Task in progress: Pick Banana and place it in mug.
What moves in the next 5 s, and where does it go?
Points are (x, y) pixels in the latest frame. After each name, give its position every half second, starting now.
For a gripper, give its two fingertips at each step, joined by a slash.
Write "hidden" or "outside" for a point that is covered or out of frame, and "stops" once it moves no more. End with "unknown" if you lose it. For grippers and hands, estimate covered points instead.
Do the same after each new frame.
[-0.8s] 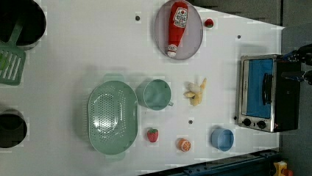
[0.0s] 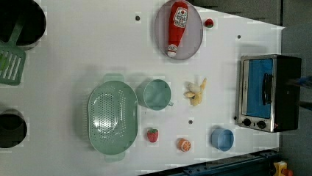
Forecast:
peeled yellow toy banana: (196, 92) (196, 92) (196, 92) (196, 94) (200, 95) (222, 93) (233, 98) (201, 105) (177, 111) (170, 106) (158, 96)
black robot gripper: (285, 82)/(292, 84) (230, 92)/(243, 101) (205, 91)/(219, 100) (193, 89)/(206, 96) (193, 92)/(202, 95) (216, 89)/(223, 91) (225, 94)/(233, 96) (194, 100)/(201, 102) (171, 106)/(178, 109) (161, 101)/(176, 112) (179, 95)/(197, 111)

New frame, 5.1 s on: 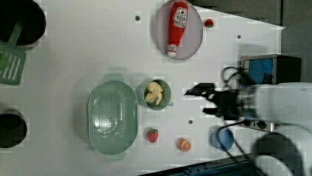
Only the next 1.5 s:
black robot gripper: (185, 94)/(203, 111) (221, 91)/(235, 102) (257, 89)/(267, 94) (288, 87)/(296, 86)

